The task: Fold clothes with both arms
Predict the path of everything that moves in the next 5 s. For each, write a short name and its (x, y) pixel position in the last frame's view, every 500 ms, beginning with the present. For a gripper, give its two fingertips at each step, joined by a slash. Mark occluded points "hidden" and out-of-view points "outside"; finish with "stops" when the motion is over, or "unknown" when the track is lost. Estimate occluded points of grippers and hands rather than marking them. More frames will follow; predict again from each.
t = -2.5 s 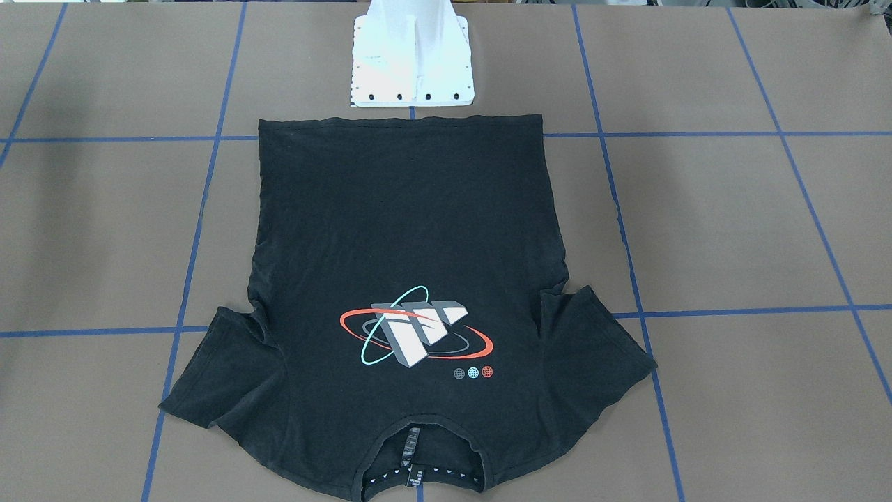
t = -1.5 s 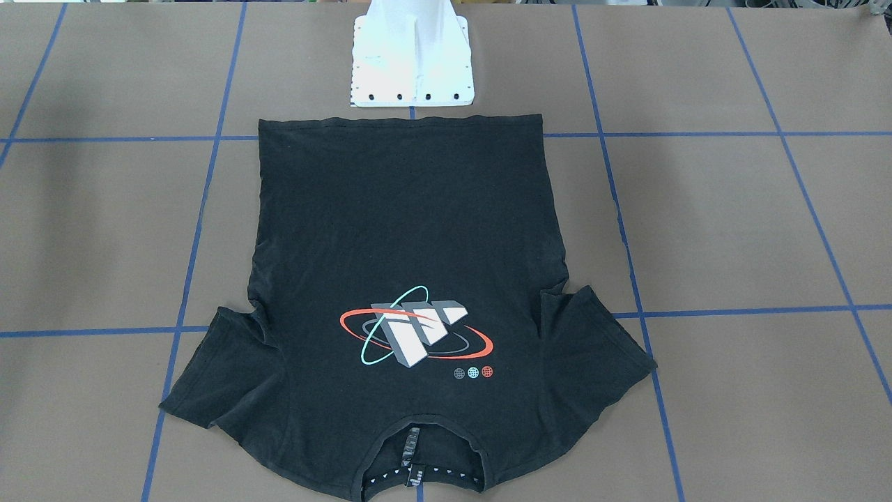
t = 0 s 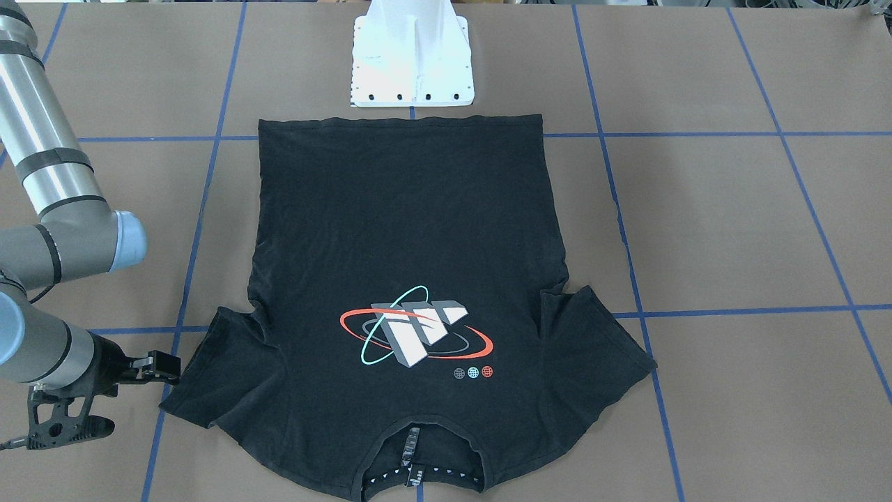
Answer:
robot's left gripper: outside outside outside outside outside outside outside outside outside/(852, 234) (768, 303)/(719, 281) (727, 355)/(679, 331)
robot's right gripper: (176, 380)/(119, 392) (185, 402)/(131, 415) (183, 404)/(140, 414) (168, 409)/(168, 409) (171, 409)/(170, 409) (183, 403)/(183, 403) (284, 351)/(284, 351) (334, 349)/(334, 349) (357, 356)/(352, 356) (388, 329)/(343, 329) (348, 273)/(300, 279)

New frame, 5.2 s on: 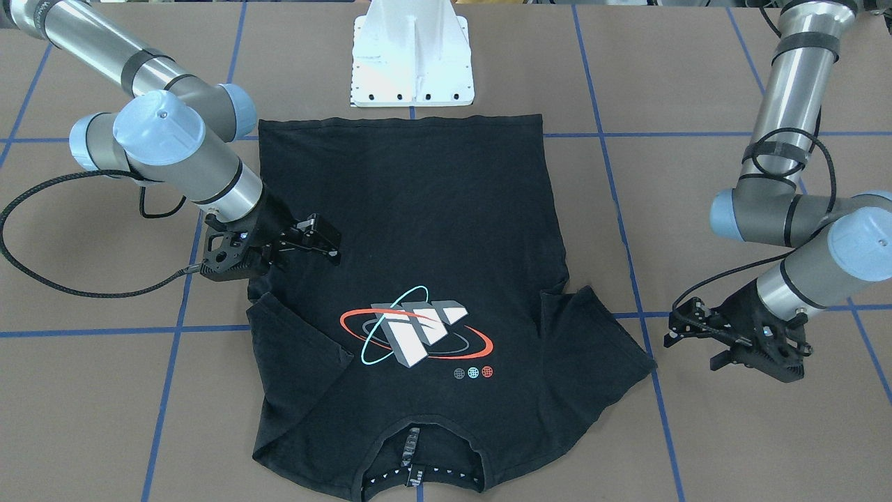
robot's left gripper: (712, 366)/(667, 343) (688, 375)/(655, 358) (672, 376)/(644, 361) (661, 372)/(638, 361) (655, 371)/(643, 365) (634, 354)/(634, 354) (553, 338)/(552, 338) (519, 371)/(518, 371) (520, 371)/(495, 365) (528, 335)/(481, 321) (539, 316)/(494, 303)
robot's right gripper: (339, 263)/(291, 269) (337, 260)/(289, 267) (336, 260)/(289, 267) (337, 260)/(290, 266) (338, 260)/(291, 266) (339, 257)/(292, 264) (338, 255)/(291, 262) (337, 256)/(290, 263) (334, 256)/(287, 262) (318, 223)/(278, 219) (288, 167)/(253, 158)

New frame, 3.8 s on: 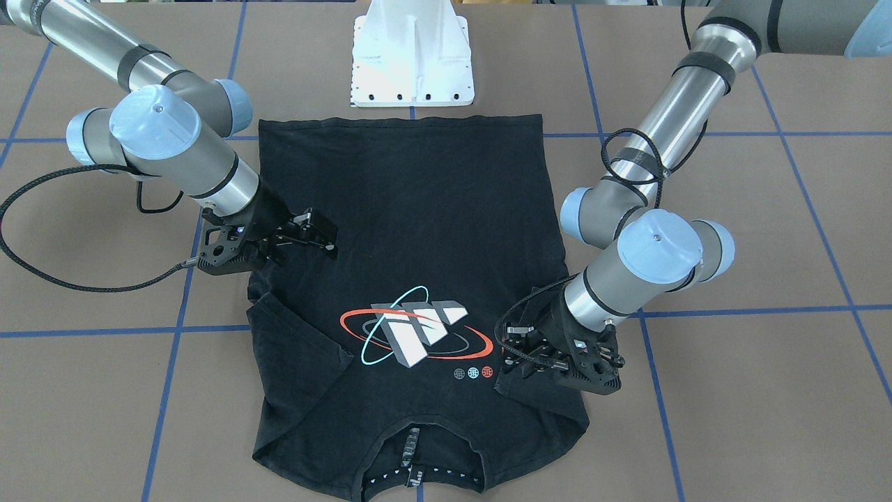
robot's left gripper: (519, 374)/(504, 370) (524, 351)/(477, 337) (537, 317)/(492, 303) (547, 316)/(503, 303) (553, 315)/(509, 304) (554, 316)/(511, 305) (555, 317)/(511, 305) (557, 318)/(514, 308) (558, 318)/(515, 309) (563, 306)/(521, 296) (538, 226)/(507, 226)
robot's right gripper: (335, 256)/(288, 263) (326, 240)/(283, 239) (291, 181)/(255, 174) (296, 144)/(263, 135) (282, 138)/(248, 128) (282, 133)/(249, 125) (281, 134)/(250, 126) (279, 134)/(255, 127) (269, 131)/(267, 130) (264, 123)/(263, 122) (268, 117)/(267, 117)

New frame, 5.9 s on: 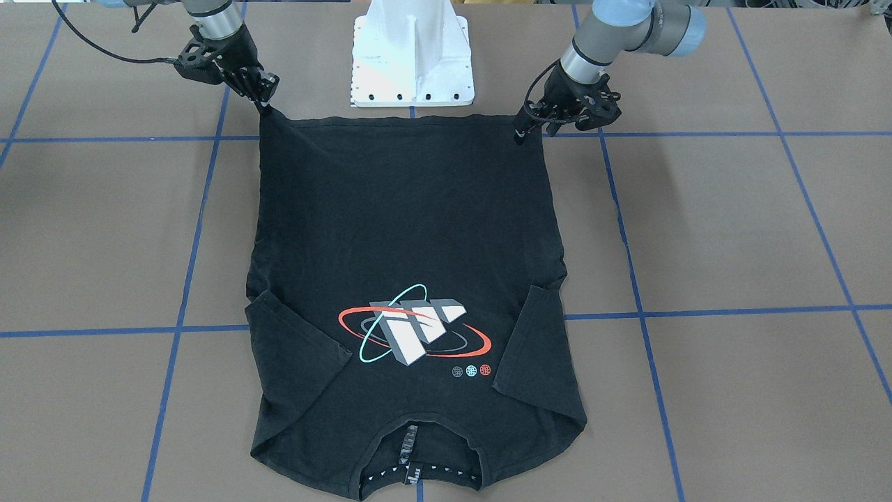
black printed T-shirt: (410, 305) (410, 305) (410, 305) (410, 305) (410, 305) (410, 304) (409, 302) (407, 292) (406, 283) (407, 310) (409, 334)
robot's left gripper: (546, 137)/(516, 145) (548, 122)/(520, 132) (544, 115)/(520, 124) (542, 113)/(521, 122) (538, 111)/(523, 118) (539, 105)/(539, 105) (531, 95)/(531, 95) (526, 71)/(526, 71) (536, 98)/(536, 98) (559, 192)/(559, 192) (587, 278)/(587, 278)
robot's right gripper: (269, 116)/(268, 116) (269, 116)/(268, 115) (269, 115)/(268, 115) (269, 115)/(268, 115) (269, 115)/(268, 115) (270, 114)/(269, 114) (271, 109)/(270, 109) (263, 83)/(262, 83) (253, 90)/(252, 90) (250, 158)/(249, 157) (218, 252)/(217, 251)

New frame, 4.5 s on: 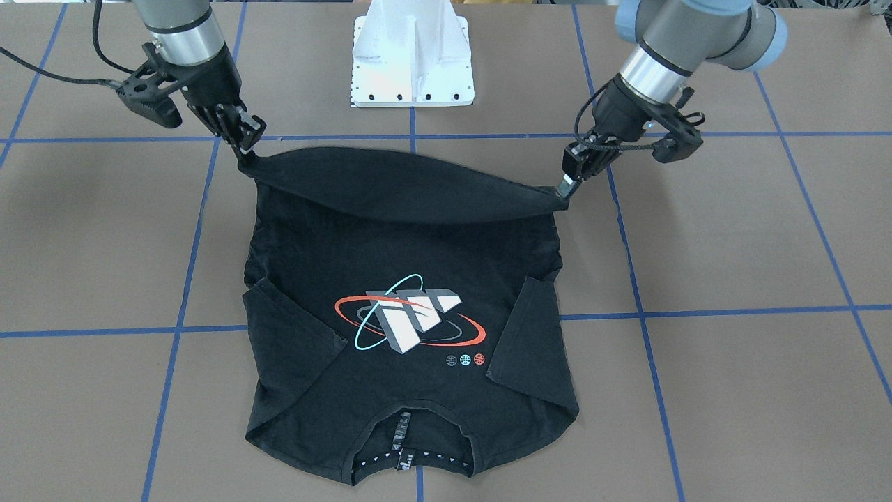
black printed T-shirt: (407, 312) (409, 335) (411, 351) (413, 354) (414, 356) (414, 356) (414, 356) (414, 356) (414, 356) (414, 356) (396, 319)
robot's left gripper: (562, 199)/(562, 199) (589, 283)/(589, 283) (609, 330)/(609, 330) (605, 374)/(605, 374) (608, 394)/(608, 394) (613, 391)/(600, 399) (623, 382)/(593, 400) stops
robot's right gripper: (250, 164)/(248, 164) (215, 257)/(214, 256) (215, 313)/(214, 312) (224, 358)/(223, 357) (236, 376)/(234, 376) (249, 383)/(238, 377) (271, 333)/(236, 311) (291, 263)/(253, 246) (288, 260)/(256, 246) (279, 259)/(264, 253) (251, 225)/(250, 225)

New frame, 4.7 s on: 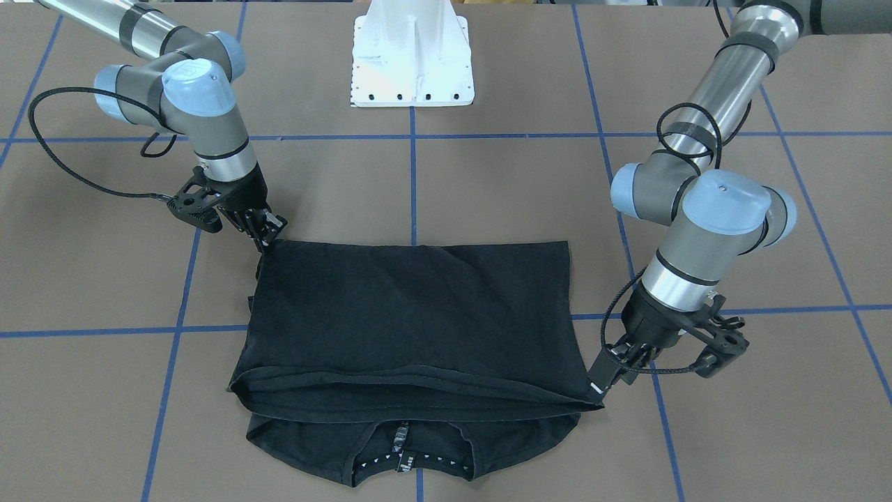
black printed T-shirt: (414, 356) (387, 300) (360, 245) (347, 217) stops
robot's left gripper: (623, 383)/(593, 400) (619, 380)/(588, 396) (604, 354)/(573, 366) (591, 287)/(562, 293) (541, 224)/(515, 227) (531, 218)/(508, 220) (525, 219)/(503, 221) (520, 222)/(502, 224) (518, 224)/(505, 226) (512, 225)/(511, 225) (514, 227)/(514, 227)
robot's right gripper: (271, 254)/(264, 251) (248, 195)/(248, 194) (291, 82)/(290, 82) (298, 55)/(297, 55) stops

